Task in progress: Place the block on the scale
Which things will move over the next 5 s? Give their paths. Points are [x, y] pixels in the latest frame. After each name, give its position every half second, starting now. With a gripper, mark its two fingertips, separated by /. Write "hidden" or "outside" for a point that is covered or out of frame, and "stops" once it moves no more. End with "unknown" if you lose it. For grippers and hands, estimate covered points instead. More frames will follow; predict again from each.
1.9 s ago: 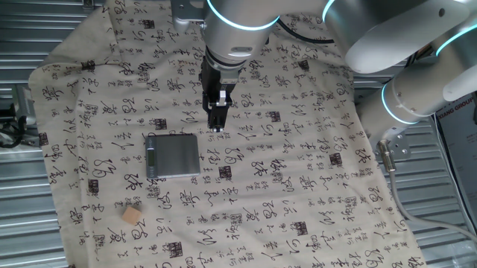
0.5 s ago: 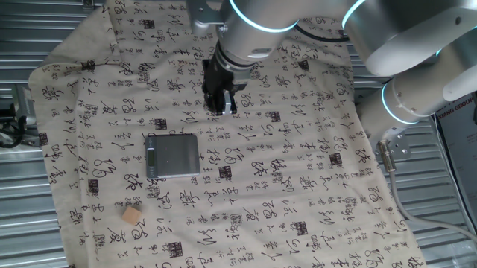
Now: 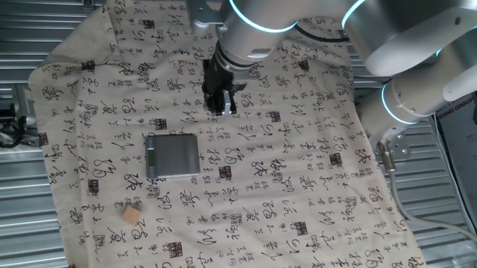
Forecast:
gripper: [208, 108]/[208, 108] [206, 113]/[206, 113] [202, 117]/[202, 117] [196, 122]/[196, 122] [190, 129]/[190, 129] [184, 137]/[184, 137] [179, 144]/[179, 144] [174, 149]/[174, 149] [170, 159]/[170, 159] [171, 163]/[171, 163] [172, 166]/[172, 166]

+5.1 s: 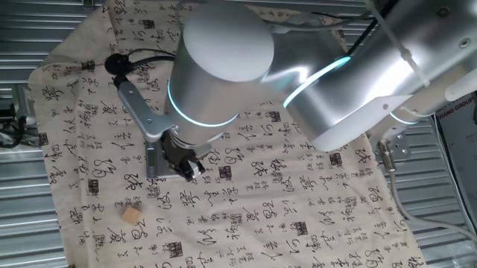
gripper: [173, 166]/[173, 166] [173, 167]/[173, 167] [174, 167]/[174, 167] [173, 167]/[173, 167] [173, 167]/[173, 167] [174, 167]/[174, 167] [174, 167]/[174, 167] [174, 167]/[174, 167] [173, 168]/[173, 168] [162, 177]/[162, 177] [153, 189]/[153, 189]

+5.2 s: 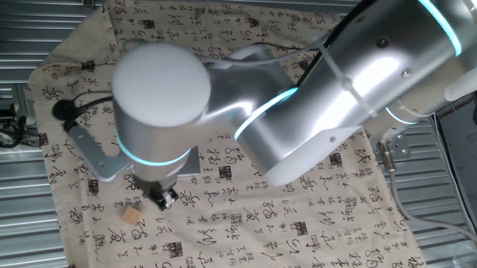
gripper: [150, 193]/[150, 193] [144, 199]/[144, 199] [139, 204]/[139, 204] [139, 205]/[139, 205] [138, 206]/[138, 206] [135, 208]/[135, 208] [133, 210]/[133, 210] [137, 215]/[126, 208] [139, 217]/[124, 207] stops

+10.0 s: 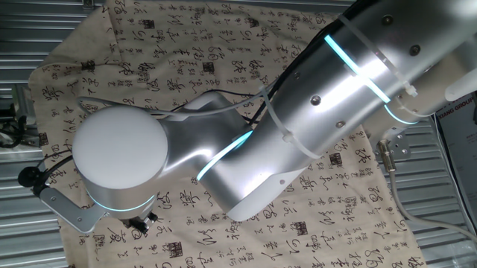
gripper: [136, 222]/[123, 212] [134, 221]/[125, 213] [134, 220]/[125, 213] [135, 219]/[126, 211] [137, 216]/[128, 208] [142, 209]/[134, 201] [143, 202]/[134, 193] [147, 190]/[139, 181] [153, 181]/[145, 172] [158, 175]/[150, 166] [161, 171]/[153, 163]

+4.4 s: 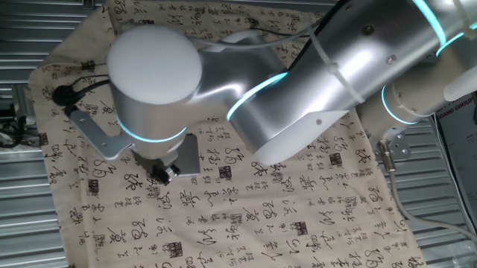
small wooden block: hidden hidden [160, 159] [164, 156] [168, 152] [171, 151] stops
gripper: [158, 175]/[150, 167] [161, 171]/[153, 163] [164, 166]/[156, 158] [169, 162]/[161, 154] [172, 157]/[164, 149] [176, 157]/[168, 149] stops

